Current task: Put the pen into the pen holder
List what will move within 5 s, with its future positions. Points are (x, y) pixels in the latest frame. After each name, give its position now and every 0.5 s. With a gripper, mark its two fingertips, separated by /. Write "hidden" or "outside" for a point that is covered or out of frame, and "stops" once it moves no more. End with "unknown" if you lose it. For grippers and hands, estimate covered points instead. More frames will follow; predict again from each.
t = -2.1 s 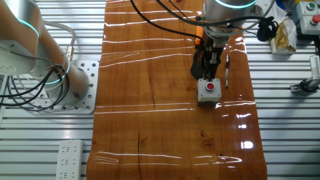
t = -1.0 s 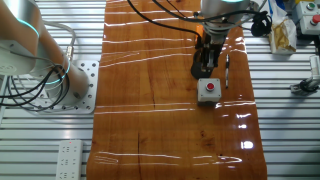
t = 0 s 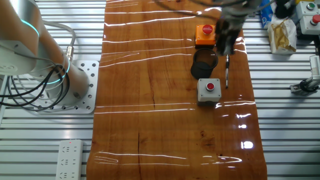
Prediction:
gripper: (222, 52)/(222, 52) (231, 45)/(231, 45) (228, 53)/(228, 53) (223, 60)/(223, 60) (229, 56)/(229, 56) (231, 54)/(231, 54) (227, 58)/(227, 58) (224, 58)/(230, 61) (220, 61)/(229, 63) (220, 63)/(228, 65) (222, 63)/(226, 64)

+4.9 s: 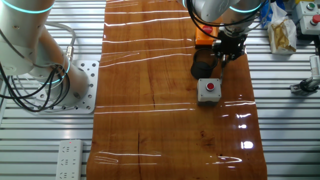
black and silver pen: (222, 71) (226, 65) (230, 60) (233, 53) (230, 41) (224, 40) (217, 44) (214, 44) (214, 45) (211, 48) (210, 47)
gripper: (221, 63)/(226, 64) (224, 63)/(226, 63) (229, 56)/(231, 57) (234, 42)/(237, 43) (232, 26)/(234, 27) (227, 31)/(229, 31) (220, 34)/(222, 35) (218, 32)/(221, 34) (218, 34)/(220, 35) (216, 35)/(218, 37) (214, 35)/(216, 36)

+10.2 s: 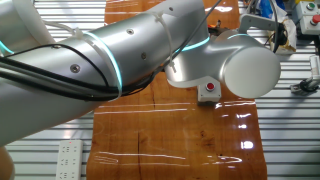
gripper: (214, 32)/(216, 33) (214, 32)/(216, 33) (214, 32)/(216, 33) (212, 34)/(215, 34) (210, 37)/(213, 38) (209, 40)/(211, 40) (207, 43)/(209, 43) (205, 46)/(207, 46) (203, 48)/(205, 48) stops

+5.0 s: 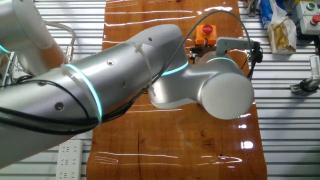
gripper: (202, 50)/(205, 50) (200, 49)/(208, 50) (195, 47)/(213, 50) (196, 46)/(211, 52) (198, 43)/(211, 52) (199, 42)/(209, 53) (195, 47)/(201, 56) (193, 48)/(198, 57) (193, 51)/(195, 60) (190, 57)/(191, 61) (190, 57)/(191, 62)

